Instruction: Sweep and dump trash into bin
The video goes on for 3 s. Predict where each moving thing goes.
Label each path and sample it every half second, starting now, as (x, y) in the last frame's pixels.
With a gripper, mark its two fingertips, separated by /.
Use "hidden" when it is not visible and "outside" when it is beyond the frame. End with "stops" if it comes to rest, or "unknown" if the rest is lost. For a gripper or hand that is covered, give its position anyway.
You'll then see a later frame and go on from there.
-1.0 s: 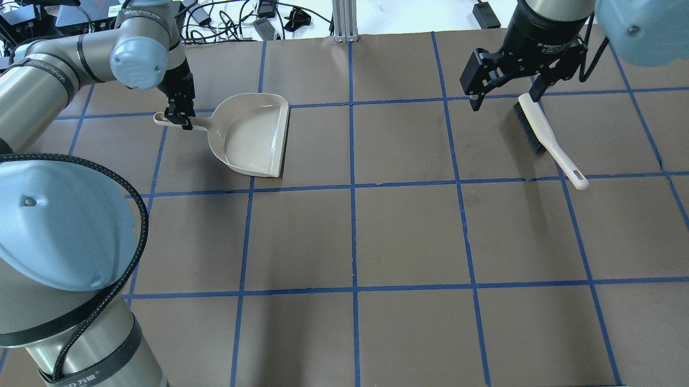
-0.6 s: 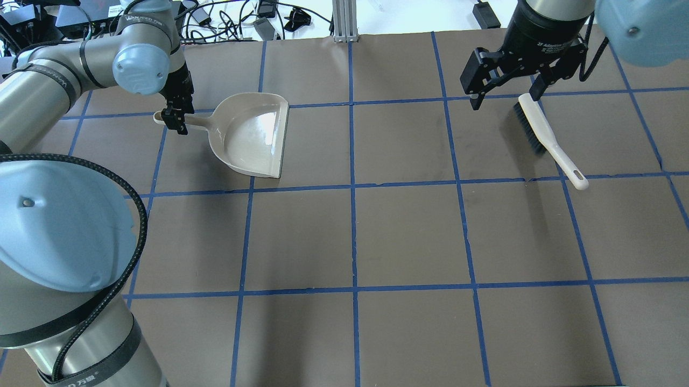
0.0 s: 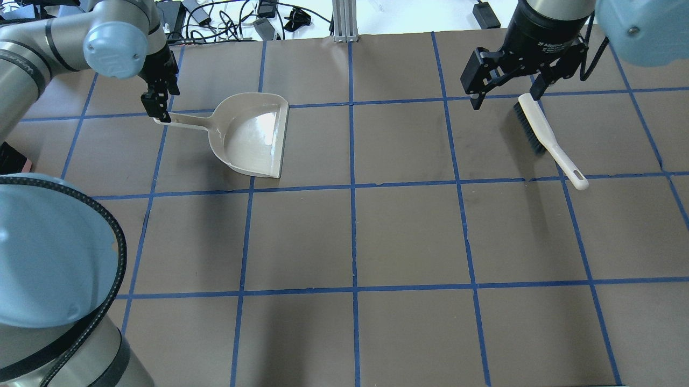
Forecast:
robot's left gripper: (165, 121)/(173, 96) (118, 93)/(130, 59) (99, 72)/(118, 30) (108, 78)/(153, 44) (126, 97)/(184, 81) (142, 104)/(202, 95) (178, 121)/(236, 120)
robot's right gripper: (475, 105)/(530, 97) (476, 105)/(531, 97) (478, 106)/(533, 97) (479, 89)/(535, 79) (479, 90)/(534, 81) (483, 90)/(539, 80) (486, 98)/(542, 88)

